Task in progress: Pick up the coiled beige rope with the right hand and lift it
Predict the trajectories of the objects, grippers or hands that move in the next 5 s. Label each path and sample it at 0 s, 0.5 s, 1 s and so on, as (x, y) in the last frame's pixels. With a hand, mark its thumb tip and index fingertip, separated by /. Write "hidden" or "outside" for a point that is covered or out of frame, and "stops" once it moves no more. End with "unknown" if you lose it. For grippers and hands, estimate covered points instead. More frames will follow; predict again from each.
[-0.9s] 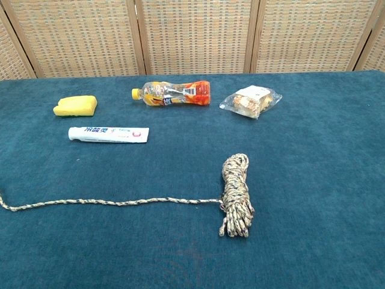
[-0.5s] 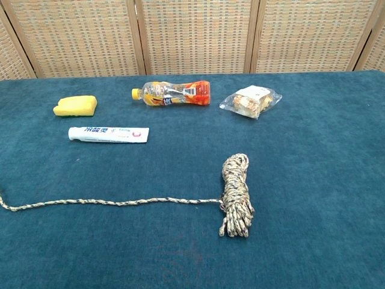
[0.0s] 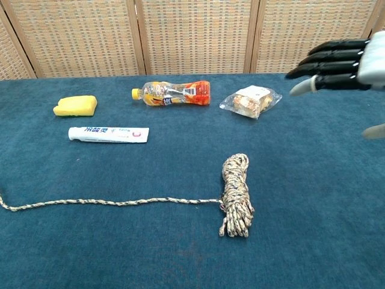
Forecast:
coiled beige rope: (236, 196) (236, 196) (237, 196) (244, 191) (259, 184) (266, 181) (264, 183) (263, 186) (264, 187) (262, 182) (239, 137)
right robot hand: (365, 134)/(291, 93) (291, 183)/(227, 169) (280, 193)/(224, 183) (264, 190)/(231, 183) (268, 182)/(248, 176) (276, 179)/(255, 173) (274, 181)/(254, 174) (274, 184)/(253, 177) (274, 184)/(253, 178) (272, 181)/(252, 174) (253, 140)/(234, 125)
left robot hand: outside outside outside outside (0, 161)/(11, 137) (4, 183)/(17, 159) (11, 199)/(23, 181) (16, 198)/(24, 188) (20, 196)/(25, 191) (22, 195)/(26, 191) (25, 165)/(29, 162)

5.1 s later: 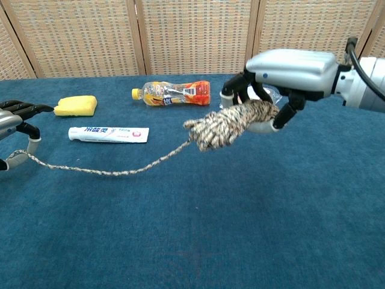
coiled beige rope: (232, 123) (235, 51) (235, 73) (207, 95) (192, 112) (180, 116) (179, 75) (196, 12) (224, 5) (232, 11) (233, 16)
right robot hand: (247, 127)/(229, 110) (238, 59)/(235, 39) (235, 78)/(233, 60) (209, 99)/(205, 83) (196, 116)/(191, 99) (185, 122)/(179, 104) (184, 84)/(179, 63) (185, 4)/(182, 0) outside (225, 7)/(223, 0) (224, 11)/(223, 0)
left robot hand: (26, 156)/(30, 153) (52, 135)/(55, 132) (76, 89)/(81, 87) outside outside outside outside (140, 42)/(140, 37) (113, 82)/(115, 78) (88, 94)/(97, 64) (78, 95)/(97, 25)

